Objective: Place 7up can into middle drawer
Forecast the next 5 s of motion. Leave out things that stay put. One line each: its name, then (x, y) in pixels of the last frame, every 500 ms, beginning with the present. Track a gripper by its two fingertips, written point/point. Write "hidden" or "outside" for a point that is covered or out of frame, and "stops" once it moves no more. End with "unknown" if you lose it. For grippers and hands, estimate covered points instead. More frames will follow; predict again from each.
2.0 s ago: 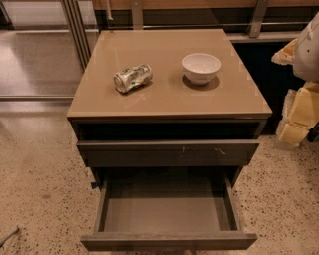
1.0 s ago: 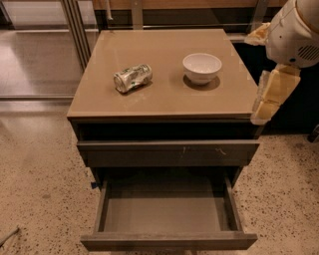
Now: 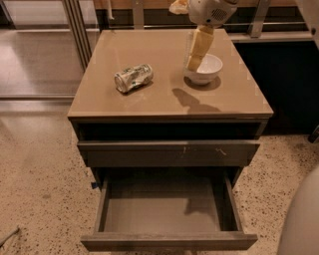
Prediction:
robot gripper with yellow fingers: (170, 9)/(188, 73) (169, 8)/(186, 71) (163, 14)/(180, 76) (157, 22)/(172, 80) (155, 29)/(167, 83) (152, 35)/(162, 85) (149, 40)/(158, 88) (146, 44)/(153, 90) (142, 47)/(149, 93) (140, 53)/(145, 96) (138, 63)/(142, 91)

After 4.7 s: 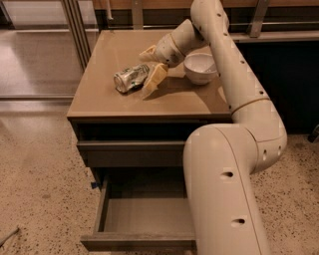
dented 7up can: (133, 78) (130, 80) (129, 80) (129, 80) (131, 77) (140, 65) (145, 63) (150, 71) (159, 83) (166, 100) (172, 131)
robot gripper with yellow fingers: (139, 57)/(144, 96) (137, 66)/(141, 89) (136, 69)/(140, 87) (136, 68)/(140, 86) (139, 64)/(143, 84) (150, 50)/(154, 76) (157, 47)/(159, 75) (164, 55)/(165, 84) (175, 65)/(174, 96) (184, 82)/(181, 116) (188, 115)/(184, 147)

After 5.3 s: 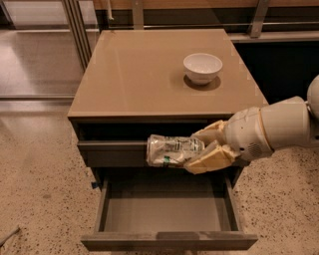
dented 7up can: (175, 151) (174, 155) (180, 167) (186, 180) (186, 190) (185, 200) (181, 210) (182, 211) (182, 212) (181, 209) (180, 206)
robot gripper with yellow fingers: (190, 138)/(186, 167) (188, 142)/(185, 170) (192, 154)/(189, 181) (196, 169)/(193, 193) (196, 179)/(194, 202) (194, 190)/(192, 211) (190, 199)/(188, 221) (190, 199)/(188, 221) (190, 200)/(188, 221) (189, 198)/(187, 218) (187, 196)/(185, 215)

